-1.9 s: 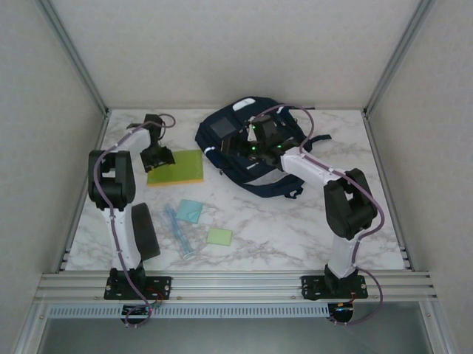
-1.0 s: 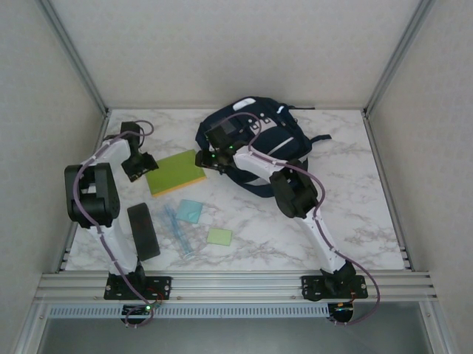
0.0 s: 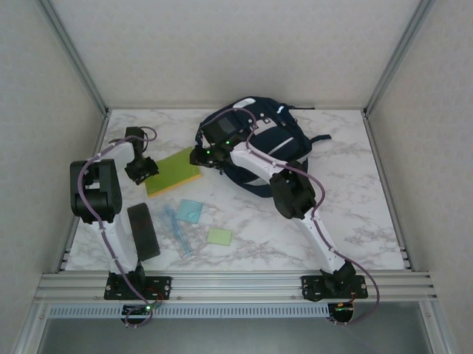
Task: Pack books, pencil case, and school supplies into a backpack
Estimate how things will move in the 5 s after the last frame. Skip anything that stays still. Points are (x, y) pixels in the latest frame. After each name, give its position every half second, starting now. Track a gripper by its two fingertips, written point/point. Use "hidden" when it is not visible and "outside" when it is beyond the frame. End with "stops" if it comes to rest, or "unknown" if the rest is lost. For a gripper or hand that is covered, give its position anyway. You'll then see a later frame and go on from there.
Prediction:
green book with yellow spine: (170, 172) (170, 171) (172, 170) (183, 166) (194, 162) (200, 161) (206, 159) (230, 155) (282, 145) (333, 136) (352, 156)
left gripper: (137, 184)/(158, 173) (137, 184)/(158, 172) (141, 183)/(161, 171) (157, 179)/(175, 167) (170, 174)/(187, 163) (176, 171)/(192, 160) (181, 168)/(197, 157) (200, 167)/(213, 157) (237, 169)/(248, 159) (275, 170)/(282, 161) (276, 180)/(284, 172)
right gripper: (191, 164)/(192, 151) (192, 162)/(194, 153) (196, 160)/(197, 153) (206, 155)/(207, 148) (215, 151)/(216, 144) (221, 153)/(222, 146) (227, 154)/(228, 147) (249, 154)/(251, 148) (294, 153)/(297, 147) (338, 151)/(344, 145) (352, 168)/(356, 162)

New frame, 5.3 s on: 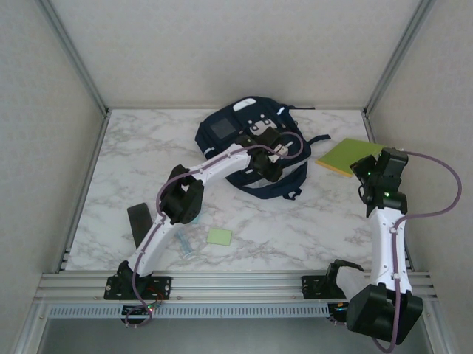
green book with yellow spine: (350, 158) (342, 154) (300, 147) (274, 144) (263, 143) hidden hidden hidden hidden hidden hidden
left gripper: (274, 181)/(281, 173) (266, 157)/(270, 153) (263, 133)/(266, 129) (262, 128)/(265, 124) (265, 133)/(269, 129) (270, 140)/(272, 130) (221, 151)/(226, 142) (210, 154)/(215, 147) stops
right gripper: (351, 169)/(356, 163) (348, 168)/(353, 162) (314, 160)/(318, 154) (275, 156)/(279, 150) (266, 155)/(271, 149) (278, 160)/(286, 148) (275, 165)/(282, 152) (250, 173)/(257, 159) (226, 181)/(232, 168) (220, 180)/(223, 171) (224, 183)/(226, 173)

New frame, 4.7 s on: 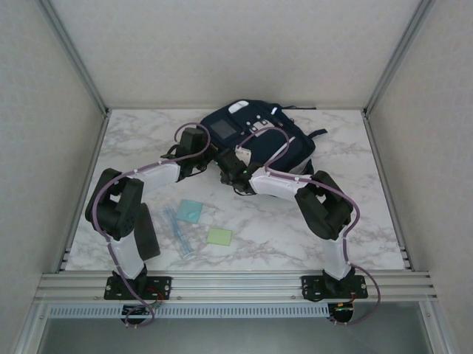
navy blue backpack: (259, 144) (259, 144) (258, 145) (256, 145) (252, 145) (249, 145) (245, 144) (241, 142) (236, 141) stops
left gripper: (215, 153)/(218, 149) (212, 154)/(215, 149) (210, 150)/(214, 142) (207, 145)/(212, 136) (217, 161)/(223, 152) (222, 170)/(227, 163) (213, 162)/(220, 153) (194, 161)/(207, 142) (190, 182)/(205, 159) (202, 187)/(212, 171) (202, 182)/(210, 171)
right gripper: (221, 177)/(223, 170) (225, 187)/(228, 175) (239, 187)/(242, 177) (253, 188)/(256, 180) (246, 192)/(249, 185) (258, 191)/(260, 185) (270, 183)/(271, 177) (240, 180)/(241, 172) (222, 184)/(223, 176) (235, 195)/(235, 187) (247, 194)/(247, 187)

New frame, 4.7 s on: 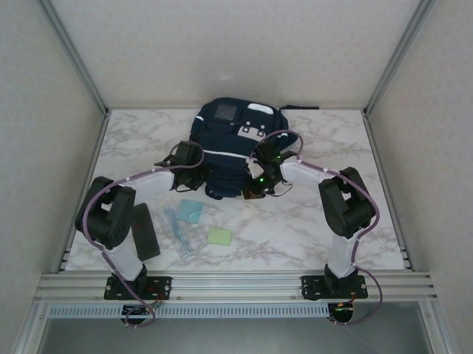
navy blue backpack: (236, 144) (235, 144) (234, 144) (233, 145) (230, 145) (228, 146) (225, 147) (226, 145) (227, 143) (225, 141) (223, 140)
left gripper: (203, 184)/(211, 172) (202, 180)/(208, 170) (200, 177)/(205, 168) (198, 173)/(202, 167) (199, 182)/(208, 168) (199, 191)/(213, 168) (199, 198)/(214, 177) (200, 193)/(210, 179) (201, 188)/(209, 173) (195, 183)/(203, 165) (188, 177)/(198, 156)
right gripper: (244, 198)/(243, 190) (249, 191)/(249, 185) (255, 185)/(255, 179) (260, 178)/(261, 173) (258, 182)/(258, 175) (256, 185)/(256, 176) (255, 188)/(255, 177) (248, 186)/(247, 176) (241, 184)/(238, 175) (250, 174)/(249, 167) (260, 164)/(260, 157)

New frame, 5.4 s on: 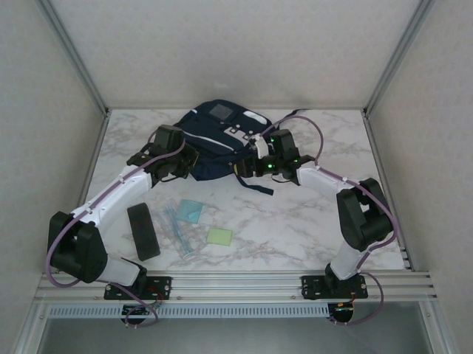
navy blue backpack: (223, 139) (223, 139) (223, 139) (224, 141) (225, 143) (231, 148) (234, 150) stops
left gripper: (188, 175)/(199, 153) (188, 176)/(199, 153) (188, 176)/(199, 153) (191, 180)/(202, 158) (194, 185)/(205, 163) (219, 181)/(239, 161) (227, 170)/(245, 156) (227, 158)/(239, 148) (236, 151)/(246, 142) stops
right gripper: (236, 175)/(235, 166) (226, 173)/(225, 165) (226, 176)/(225, 167) (245, 169)/(244, 160) (264, 162)/(264, 153) (272, 153)/(272, 143) (274, 140)/(275, 132) (269, 138)/(271, 132) (265, 144)/(267, 138) (264, 152)/(265, 145) (264, 154)/(265, 147)

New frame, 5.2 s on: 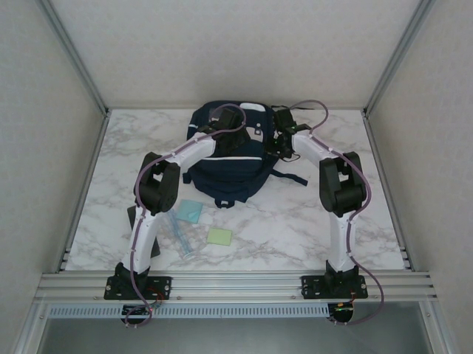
navy blue backpack: (234, 150) (234, 150) (234, 150) (238, 149) (241, 149) (241, 149) (241, 149) (241, 149) (241, 149) (249, 148) (260, 148)
left gripper: (239, 148)/(249, 139) (239, 148)/(249, 139) (239, 148)/(250, 138) (240, 148)/(251, 138) (238, 151)/(249, 143) (251, 169)/(259, 160) (258, 178)/(267, 172) (257, 177)/(268, 172) (255, 179)/(267, 173) (240, 182)/(251, 177) (221, 185)/(231, 183)
right gripper: (265, 153)/(266, 147) (262, 153)/(264, 148) (263, 156)/(265, 150) (262, 164)/(264, 159) (269, 175)/(261, 168) (290, 171)/(280, 160) (292, 170)/(283, 161) (290, 171)/(282, 161) (290, 171)/(282, 161) (296, 165)/(289, 157) (304, 159)/(298, 151)

